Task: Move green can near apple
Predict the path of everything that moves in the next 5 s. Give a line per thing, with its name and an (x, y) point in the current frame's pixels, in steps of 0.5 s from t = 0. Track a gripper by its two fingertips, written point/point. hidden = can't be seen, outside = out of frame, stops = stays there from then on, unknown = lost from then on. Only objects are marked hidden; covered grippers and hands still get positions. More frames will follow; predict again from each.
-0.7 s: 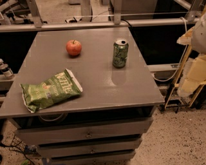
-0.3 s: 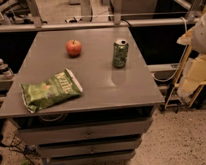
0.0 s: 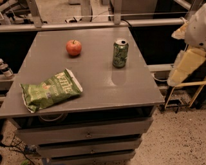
green soda can: (120, 53) (120, 53) (120, 53) (120, 53) (120, 53) (118, 53) (117, 49) (115, 45) (108, 44) (99, 43) (93, 44)
robot gripper: (170, 83)/(173, 35) (142, 65)/(150, 27) (128, 58)/(138, 27) (121, 57)/(131, 31) (115, 58)/(124, 35) (111, 54)/(116, 41) (110, 50)/(115, 37) (108, 47)/(113, 33) (101, 45)/(106, 33) (92, 44)/(96, 32) (85, 44)/(89, 32)

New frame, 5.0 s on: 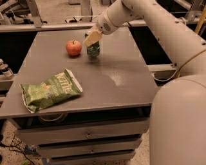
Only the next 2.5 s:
green soda can: (93, 44) (91, 44) (88, 45) (87, 45) stops
robot gripper: (85, 44)/(89, 32) (82, 45)/(87, 33) (80, 45)/(86, 33) (80, 46)/(87, 32) (84, 46)/(94, 28) (89, 47)/(101, 24)

